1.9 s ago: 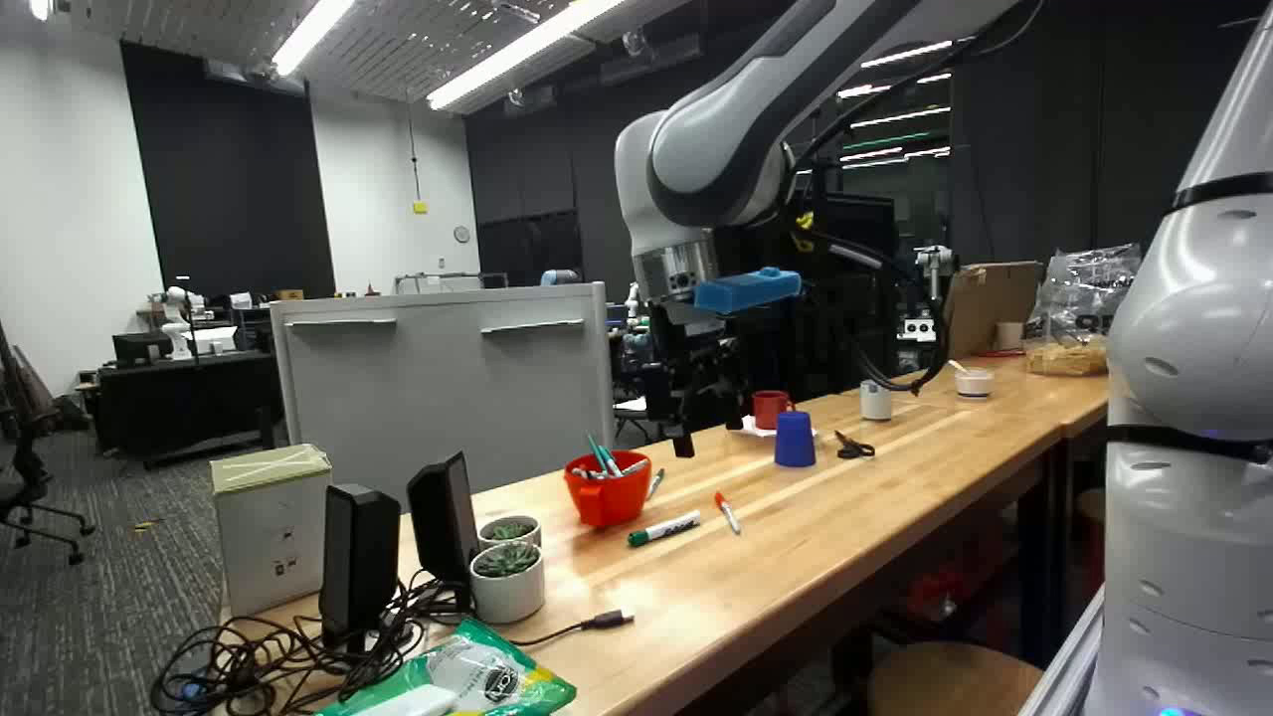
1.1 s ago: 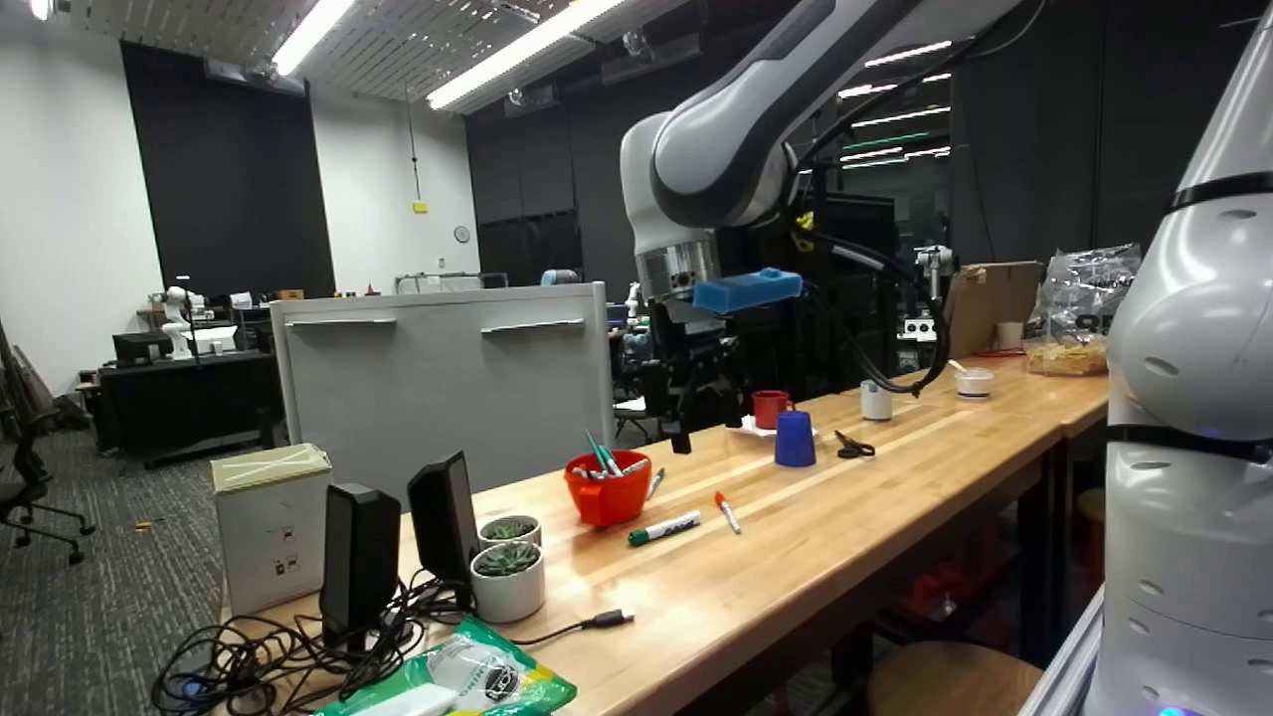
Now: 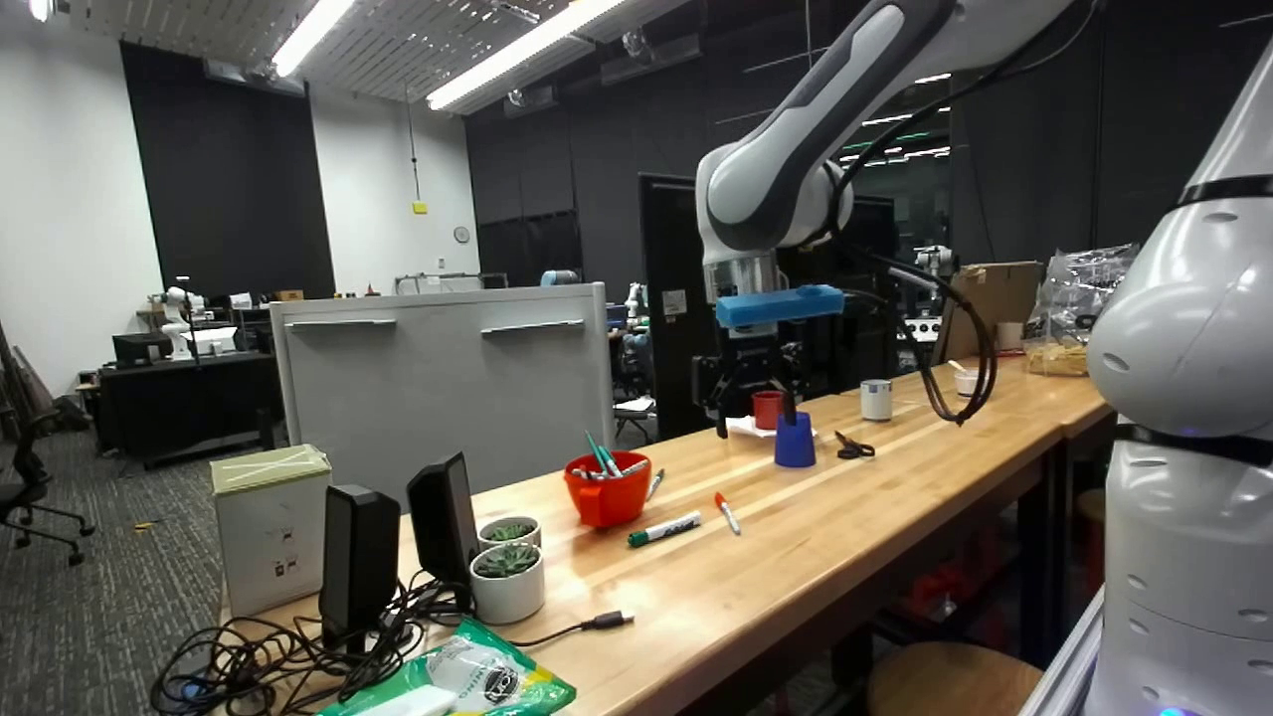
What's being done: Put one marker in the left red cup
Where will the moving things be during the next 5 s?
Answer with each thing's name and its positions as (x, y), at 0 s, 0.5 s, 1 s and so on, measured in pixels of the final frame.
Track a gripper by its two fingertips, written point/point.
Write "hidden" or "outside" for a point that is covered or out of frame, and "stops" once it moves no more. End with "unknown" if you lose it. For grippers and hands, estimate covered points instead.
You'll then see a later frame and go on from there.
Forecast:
gripper: (786, 428)/(724, 440) (800, 428)/(738, 432) (799, 435)/(739, 435) (794, 445)/(735, 443) (792, 464)/(734, 461) (789, 468)/(732, 467) (777, 470)/(721, 469) (757, 478)/(702, 478) (752, 490)/(698, 491) (753, 501)/(700, 503) (739, 505)/(701, 507)

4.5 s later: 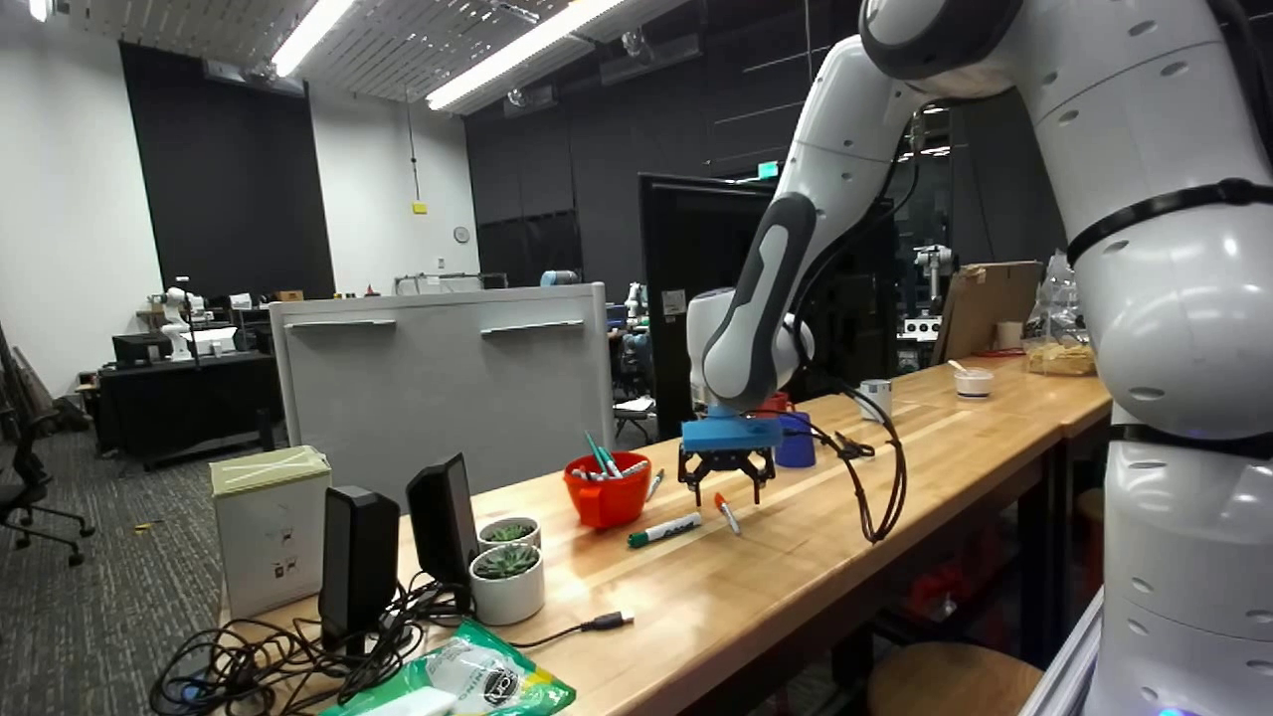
white marker with orange cap: (728, 513) (725, 512) (722, 512) (718, 502) (707, 457) (691, 415) (678, 397) (671, 400) (663, 403) (657, 414) (644, 427)
gripper: (754, 502)/(700, 504) (737, 505)/(700, 507) (715, 506)/(706, 506) (724, 497)/(716, 498) (714, 455)/(707, 456) (692, 402)/(684, 403) (675, 375)/(667, 375) (659, 369)/(651, 370) (656, 373)/(648, 375) (654, 391)/(647, 393) (643, 405)/(636, 407)

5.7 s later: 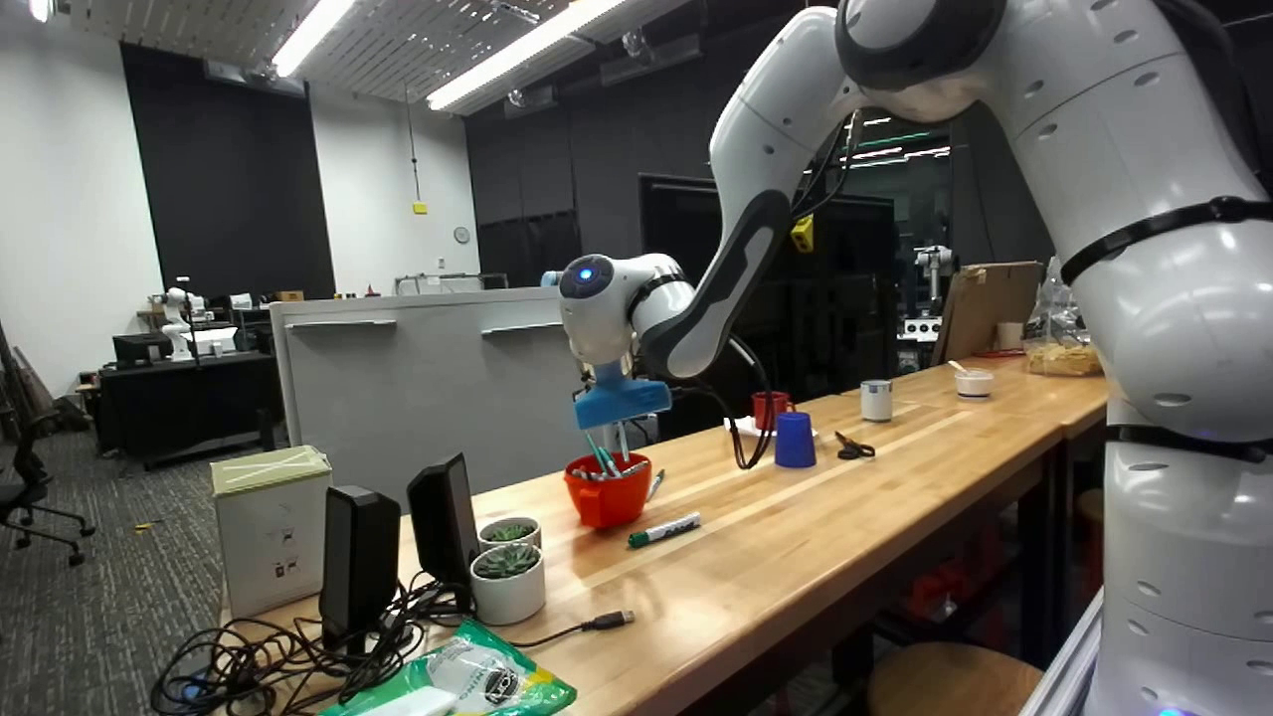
gripper: (621, 416)/(614, 418) (617, 431)/(610, 433) (615, 433)/(608, 435) (610, 433)/(602, 435) (609, 437)/(602, 439) (612, 438)/(602, 441) (624, 433)/(590, 443) (625, 421)/(577, 435) (624, 408)/(574, 419) (625, 410)/(571, 418) (629, 425)/(572, 429)

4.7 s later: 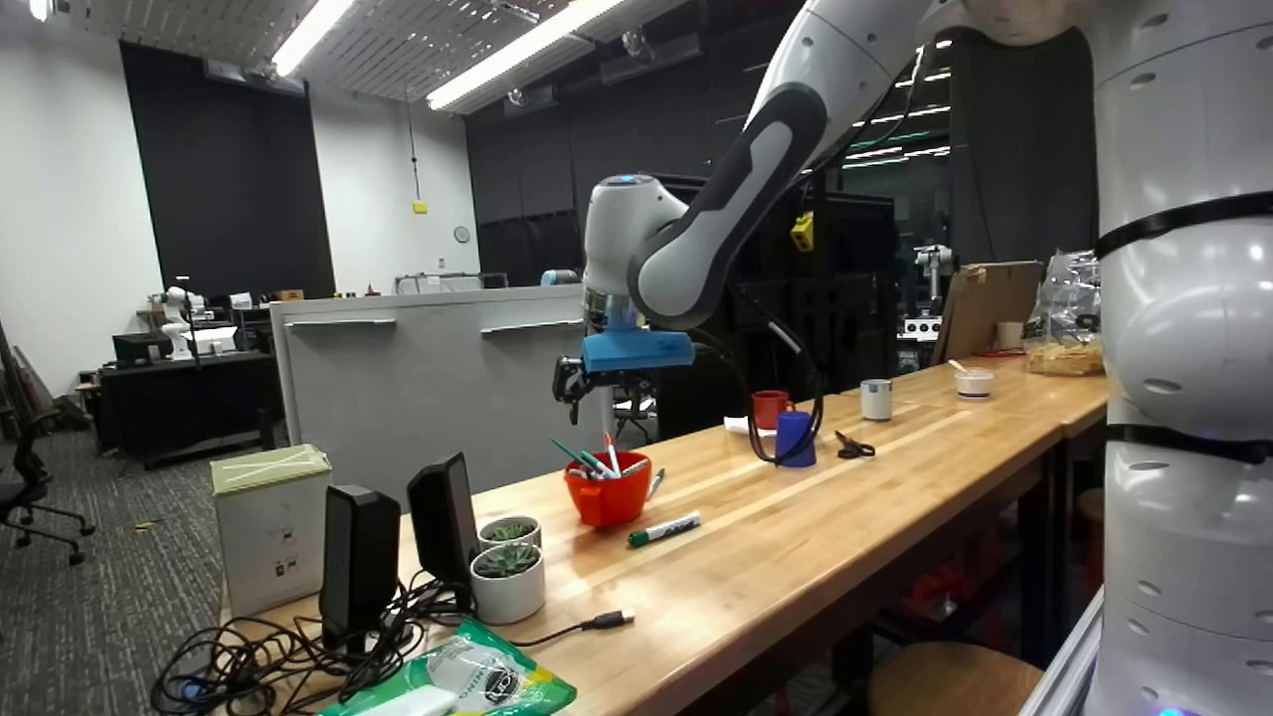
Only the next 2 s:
gripper: (630, 415)/(575, 421) (633, 419)/(575, 419) (678, 377)/(620, 374) (718, 367)/(662, 368) (743, 356)/(698, 366)

